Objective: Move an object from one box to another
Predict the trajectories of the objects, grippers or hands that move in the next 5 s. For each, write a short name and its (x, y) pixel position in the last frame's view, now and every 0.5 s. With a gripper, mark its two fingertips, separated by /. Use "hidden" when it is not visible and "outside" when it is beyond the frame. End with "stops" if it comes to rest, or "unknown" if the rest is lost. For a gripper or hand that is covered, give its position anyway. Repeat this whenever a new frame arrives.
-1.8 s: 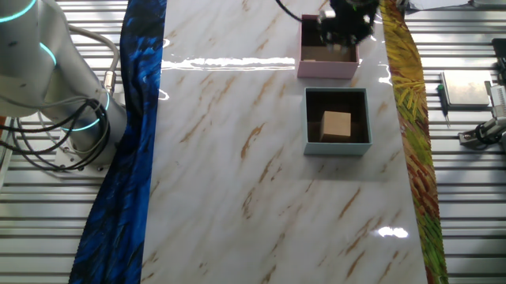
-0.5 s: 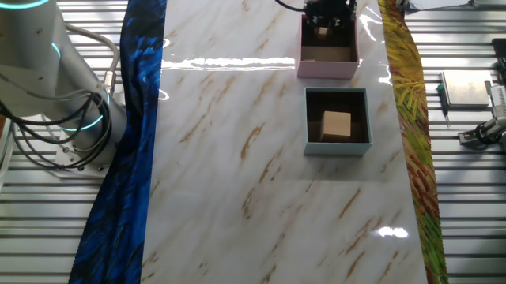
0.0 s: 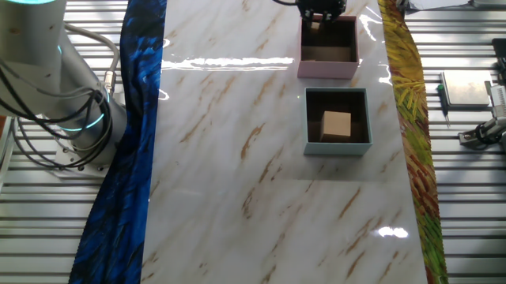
small wooden cube: (315, 27) (313, 36) (320, 51) stops
gripper: (311, 30)/(317, 31) (310, 33)/(316, 34) (306, 29)/(320, 31) (321, 29)/(329, 30) (324, 38)/(333, 38) (326, 37)/(334, 38) (331, 64)/(339, 65) (335, 89)/(344, 89) (333, 86)/(343, 86) (330, 98)/(347, 102) (334, 115)/(351, 117)

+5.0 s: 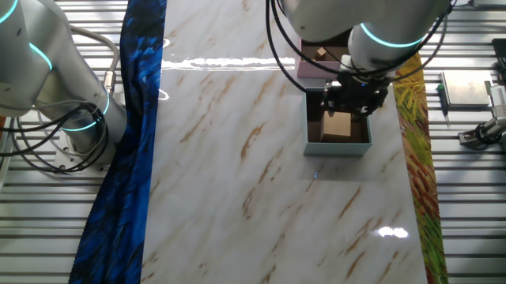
large wooden block: (335, 127) (335, 127) (335, 127) (335, 127) (337, 128) (338, 127) (337, 117) (335, 107) (335, 106) (335, 104) (331, 69)
gripper: (334, 115)/(351, 117) (330, 115)/(352, 118) (323, 111)/(357, 116) (326, 118)/(360, 123) (325, 124)/(358, 129) (329, 122)/(353, 127) (329, 113)/(354, 119) (325, 97)/(351, 103) (325, 96)/(350, 103) (324, 97)/(350, 100) (321, 59)/(347, 63)

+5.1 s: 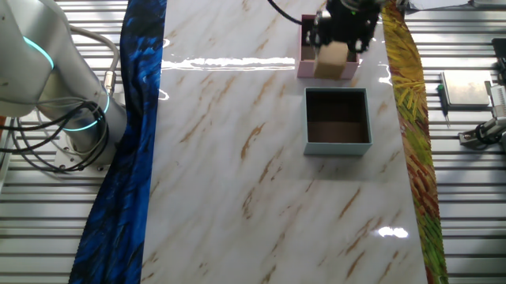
large wooden block: (330, 60) (323, 44) (322, 38) (322, 32) (322, 25) (321, 33) (321, 37) stops
gripper: (320, 54)/(345, 58) (313, 35)/(337, 43) (311, 32)/(333, 40) (310, 32)/(333, 37) (311, 20)/(334, 23) (311, 29)/(333, 32) (311, 33)/(333, 36) stops

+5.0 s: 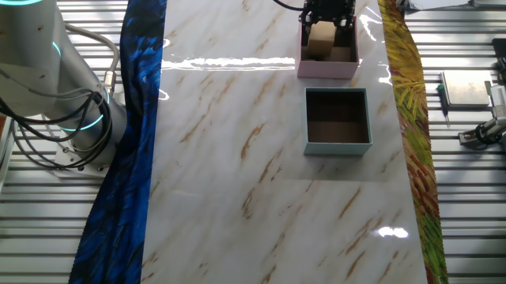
gripper: (311, 33)/(333, 36) (318, 18)/(343, 20) (315, 14)/(347, 16) (315, 33)/(348, 33) (316, 33)/(349, 34) (319, 40)/(352, 45) (322, 78)/(357, 81) (321, 92)/(356, 92) (323, 107)/(359, 111) (328, 151)/(365, 155) (326, 134)/(353, 137)

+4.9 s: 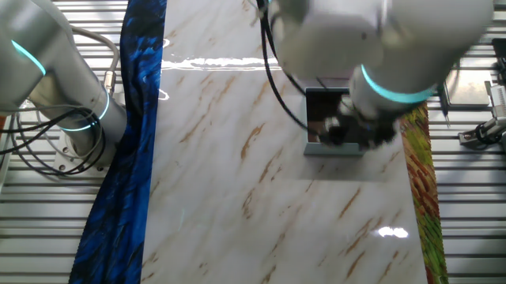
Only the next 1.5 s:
gripper: (327, 141)/(358, 144) (328, 145)/(356, 150) (334, 163)/(351, 166) (343, 165)/(345, 165)

